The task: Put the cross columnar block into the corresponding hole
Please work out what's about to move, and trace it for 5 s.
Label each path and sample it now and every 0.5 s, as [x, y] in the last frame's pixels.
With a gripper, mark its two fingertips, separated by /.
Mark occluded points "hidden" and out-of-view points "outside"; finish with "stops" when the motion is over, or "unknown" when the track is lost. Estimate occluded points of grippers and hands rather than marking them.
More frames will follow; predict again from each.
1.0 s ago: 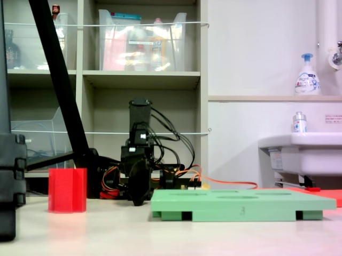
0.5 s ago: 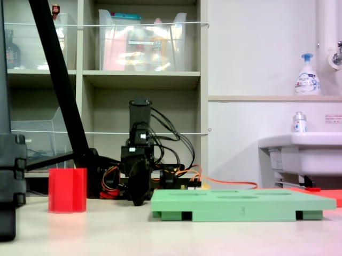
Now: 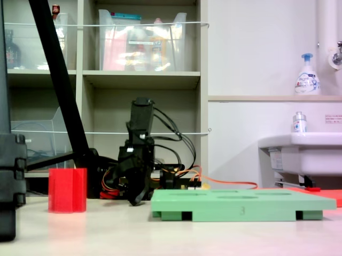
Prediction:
red cross-shaped block: [67, 190] [67, 190] [67, 190] [67, 190] [66, 190] [67, 187] [112, 168] [164, 152] [188, 165] [190, 173] [192, 179]
black robot gripper: [132, 201]/[134, 205] [99, 143]/[135, 150] [68, 135]/[118, 158] [41, 147]/[96, 177] [37, 176]/[87, 193] [46, 176]/[88, 187] [95, 157]/[136, 165] [148, 143]/[189, 148] [170, 157]/[212, 161] [172, 166]/[215, 171] [168, 172]/[214, 182]

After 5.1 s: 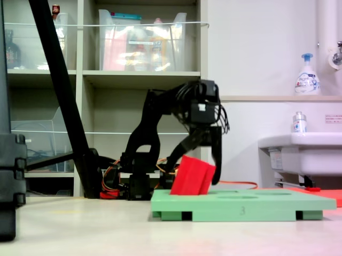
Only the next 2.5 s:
red cross-shaped block: [192, 180] [190, 184] [187, 189] stops
black robot gripper: [167, 173]/[214, 184] [150, 111]/[183, 122] [132, 48]/[152, 60] [114, 126]/[134, 151] [138, 202]/[138, 205] [139, 202]/[139, 205]

